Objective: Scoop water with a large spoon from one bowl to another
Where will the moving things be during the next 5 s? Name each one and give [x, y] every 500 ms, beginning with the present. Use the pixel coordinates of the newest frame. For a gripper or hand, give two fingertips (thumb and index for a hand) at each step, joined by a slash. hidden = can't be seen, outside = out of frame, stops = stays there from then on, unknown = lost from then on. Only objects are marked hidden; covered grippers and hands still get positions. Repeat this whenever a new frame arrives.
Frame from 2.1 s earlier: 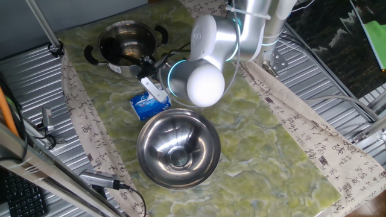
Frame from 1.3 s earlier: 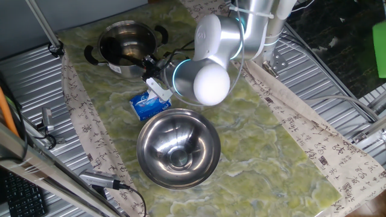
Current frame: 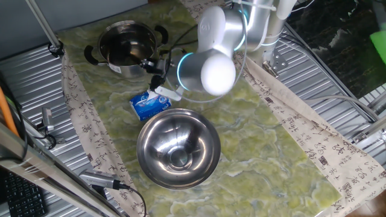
green flag: [379, 46] [371, 48] [368, 53] [367, 55] [367, 55] [367, 55] [367, 55] [370, 53] [374, 50] [378, 47] [377, 45]
human hand: outside outside [375, 6]/[373, 2] outside outside outside outside outside outside [380, 36]/[374, 30] [368, 36]/[362, 32]
gripper: [149, 68]/[145, 66] [149, 67]/[144, 67] [147, 67]/[142, 69] [144, 67]/[141, 71] [143, 67]/[140, 71] [142, 66]/[139, 70] [141, 65]/[138, 69] [140, 64]/[137, 68] [139, 64]/[136, 68] [138, 64]/[135, 69] [138, 60]/[130, 73]

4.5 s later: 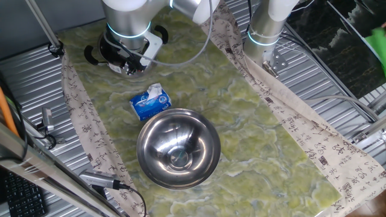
green flag: [378, 47] [377, 45] [377, 44] [378, 46] [379, 44] [383, 38] hidden hidden hidden hidden hidden
human hand: [380, 36]/[374, 30] [368, 36]/[362, 32] [363, 37]/[357, 34] [366, 40]/[360, 36] [368, 38]/[363, 34] [375, 32]/[370, 27] outside outside outside outside outside
gripper: [138, 64]/[134, 70] [138, 60]/[130, 73] [136, 54]/[126, 66] [135, 51]/[124, 62] [134, 51]/[123, 60] [134, 50]/[122, 58] [134, 48]/[122, 55] [133, 49]/[124, 53] [134, 51]/[124, 54] [137, 52]/[128, 55] [138, 53]/[129, 57]

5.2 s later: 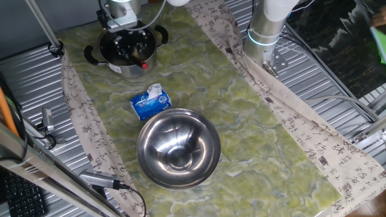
green flag: [381, 44] [379, 48] [378, 52] [376, 57] stops

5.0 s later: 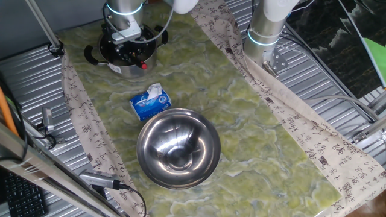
black ladle with red tip: [122, 52] [124, 50] [125, 49] [126, 49] [127, 49] [128, 49] [131, 50] [135, 51] [136, 50] stops
gripper: [135, 59]/[131, 61] [134, 56]/[130, 58] [133, 55]/[128, 57] [132, 54]/[127, 56] [132, 54]/[128, 56] [133, 54]/[128, 56] [133, 53]/[128, 55] [135, 50]/[130, 52] stops

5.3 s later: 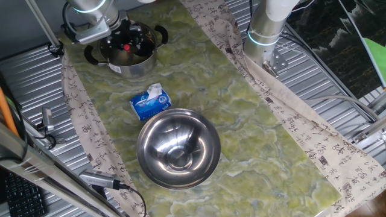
black ladle with red tip: [139, 48] [139, 46] [137, 45] [134, 44] [131, 45] [131, 45] [130, 47] [129, 49] [128, 52] [127, 58] [128, 66]
gripper: [137, 47]/[132, 49] [137, 45]/[132, 47] [134, 44]/[129, 46] [131, 43]/[126, 45] [129, 44]/[123, 46] [128, 44]/[123, 46] [126, 45]/[121, 47] [126, 47]/[120, 49] [124, 53]/[119, 54] [123, 59]/[117, 60] [124, 68]/[118, 68]

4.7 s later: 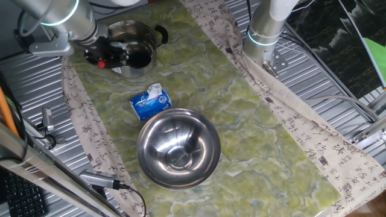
black ladle with red tip: [127, 60] [128, 71] [133, 78] [137, 86] [140, 90] [143, 94] [144, 95] stops
gripper: [123, 61]/[117, 61] [124, 70]/[118, 70] [127, 78]/[122, 78] [132, 87]/[126, 86] [135, 90]/[130, 90] [140, 94]/[134, 94] [141, 97]/[135, 97] stops

